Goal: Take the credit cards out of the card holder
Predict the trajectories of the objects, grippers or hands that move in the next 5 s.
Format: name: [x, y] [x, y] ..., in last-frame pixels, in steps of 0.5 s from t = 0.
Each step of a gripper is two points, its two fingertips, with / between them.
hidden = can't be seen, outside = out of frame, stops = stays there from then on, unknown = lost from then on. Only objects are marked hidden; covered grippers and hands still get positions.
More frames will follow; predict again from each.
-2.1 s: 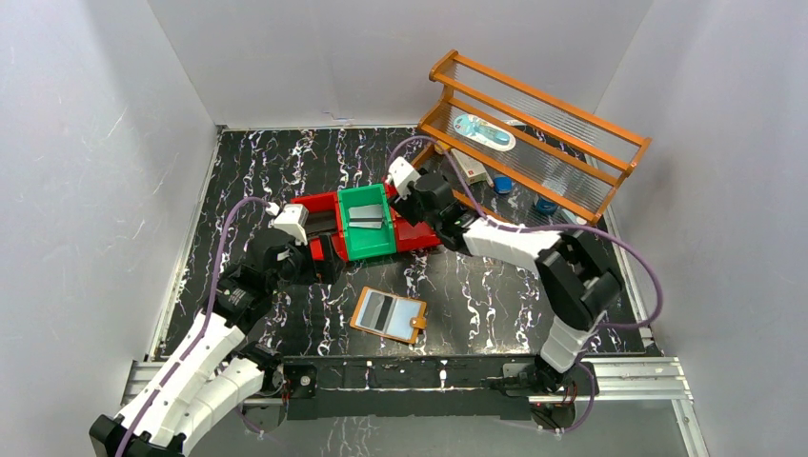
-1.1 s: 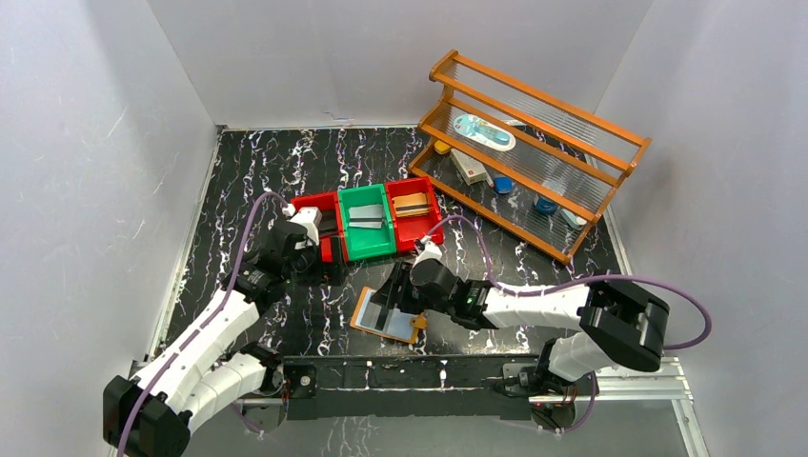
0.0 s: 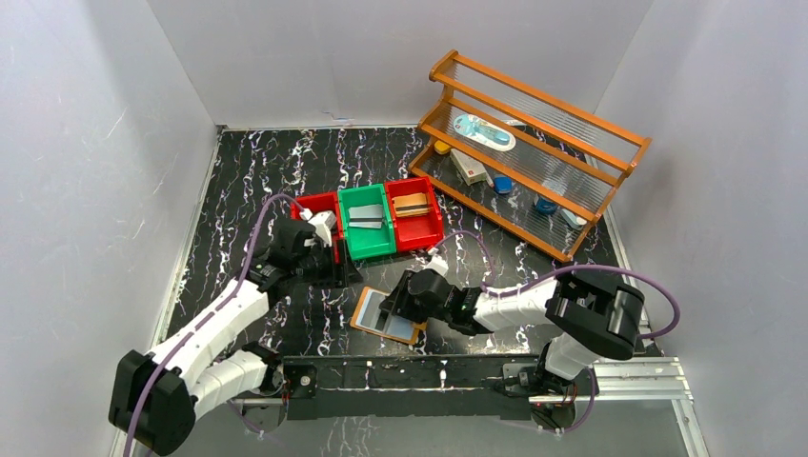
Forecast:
left gripper: [353, 283]/[343, 245] [367, 306]/[363, 267] [371, 311]/[366, 279] [371, 312]/[366, 286] [367, 311]/[362, 288] [367, 310]/[362, 290] [366, 309]/[361, 291] stops

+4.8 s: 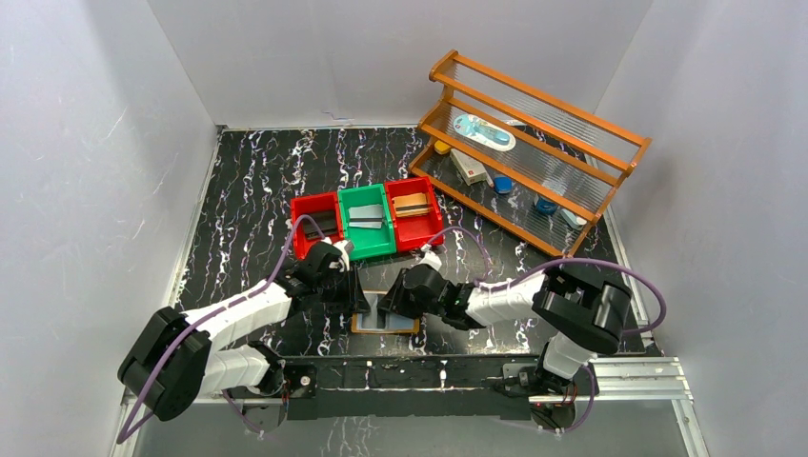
black credit card: [379, 312] [381, 312] [383, 312] [383, 312] [383, 312] [386, 310] [388, 310] [390, 310] [390, 311] [390, 311] [402, 308]
right gripper: [380, 308]/[389, 294] [381, 307]/[388, 295] [386, 307]/[391, 296] [385, 313]/[390, 302] [385, 314]/[389, 305] [393, 309]/[397, 302] [398, 309]/[402, 303] [402, 310]/[405, 304] [403, 312]/[407, 305] [399, 312]/[403, 306] [409, 310]/[412, 304]

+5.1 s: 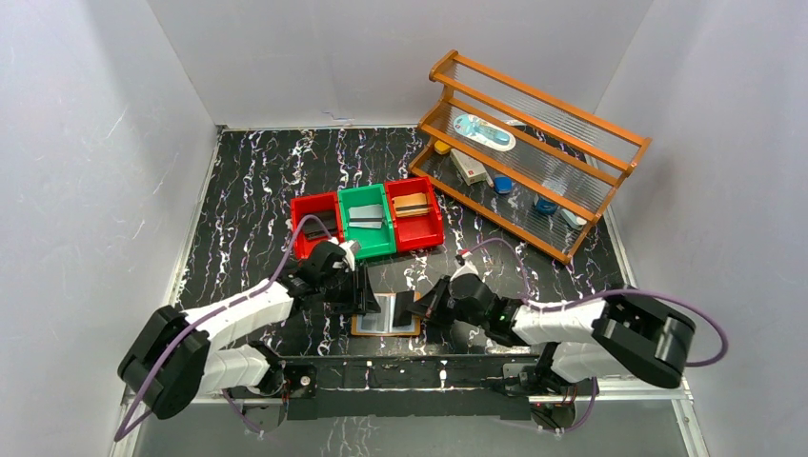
left gripper: [377, 312]/[371, 293] [386, 305]/[381, 291] [395, 299]/[390, 290] [380, 282]/[375, 273] [355, 262]/[350, 251] [329, 241]/[326, 229] [322, 234]/[318, 221] [322, 232]/[317, 219] [322, 231]/[317, 218] [323, 231]/[318, 218] [326, 241]/[319, 212]
right gripper: [410, 309]/[414, 304] [408, 304]/[412, 300] [405, 299]/[410, 295] [408, 299]/[411, 294] [413, 300]/[414, 295] [418, 301]/[417, 295] [422, 302]/[419, 295] [425, 303]/[420, 293] [427, 303]/[421, 293] [425, 305]/[417, 293] [394, 303]/[395, 279]

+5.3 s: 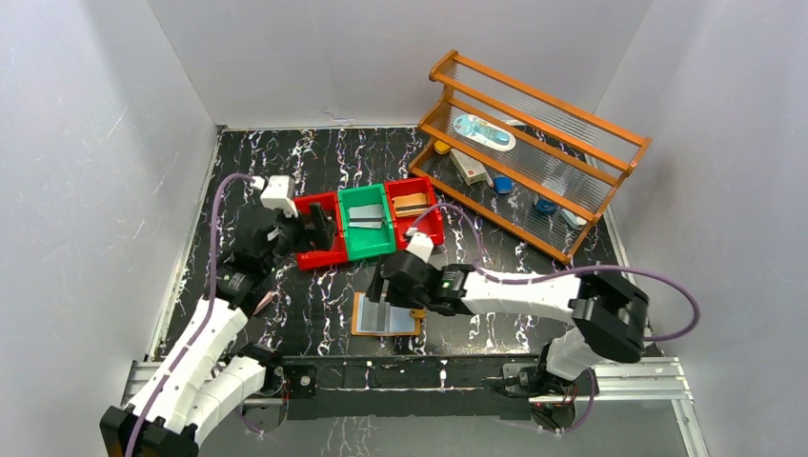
left gripper: [327, 249]/[318, 206] [320, 259]/[302, 218] [319, 265]/[298, 226] [332, 274]/[311, 236] [358, 295]/[336, 256] [324, 286]/[298, 248] [306, 286]/[277, 251] [307, 286]/[278, 251] [319, 289]/[289, 254] [350, 304]/[322, 270] [362, 315]/[340, 282]
right gripper: [370, 300]/[379, 268] [361, 307]/[353, 278] [361, 310]/[348, 283] [366, 310]/[363, 280] [369, 305]/[382, 270] [353, 304]/[357, 274] [344, 310]/[332, 285] [347, 312]/[334, 286] [351, 311]/[346, 282] [357, 306]/[366, 272] [360, 306]/[367, 270]

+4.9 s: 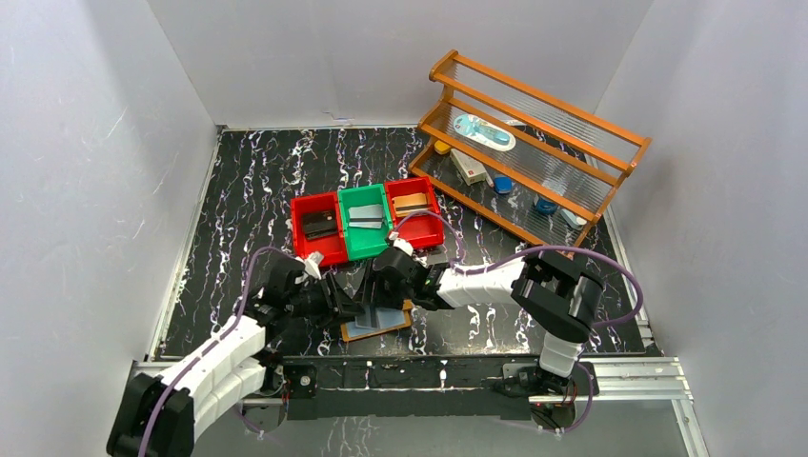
left gripper: [359, 314]/[336, 279] [375, 312]/[353, 279] [385, 300]/[360, 263] [384, 294]/[361, 258] [383, 301]/[366, 264] [383, 308]/[371, 275] [382, 314]/[372, 294] [376, 315]/[372, 304] [365, 301]/[361, 291] [340, 269]/[337, 257] [325, 246]/[322, 234]
right gripper: [360, 308]/[366, 273] [368, 297]/[376, 259] [385, 293]/[398, 256] [395, 298]/[411, 269] [393, 306]/[405, 284] [391, 312]/[401, 296] [390, 312]/[400, 298] [391, 311]/[401, 297] [393, 310]/[405, 293] [396, 307]/[412, 283] [399, 307]/[417, 278]

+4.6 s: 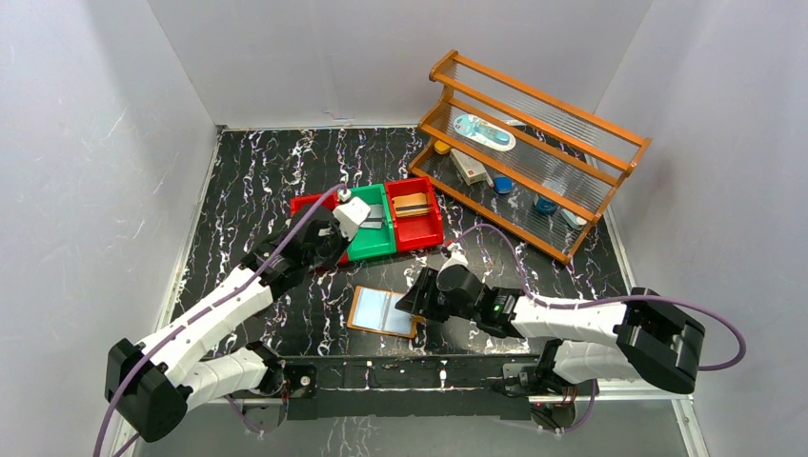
left gripper: [333, 261]/[331, 249] [322, 241]/[319, 229] [321, 236]/[318, 225] [321, 232]/[317, 222] [321, 230]/[317, 219] [322, 233]/[320, 217] [321, 248]/[324, 216] [311, 262]/[303, 221] [304, 263]/[292, 223] stops
right gripper: [396, 307]/[414, 280] [400, 307]/[418, 278] [407, 305]/[427, 276] [413, 303]/[436, 275] [418, 301]/[443, 273] [415, 297]/[438, 268] [391, 297]/[403, 260] [363, 305]/[360, 272] [352, 308]/[334, 281] [361, 312]/[342, 283] [366, 311]/[348, 280]

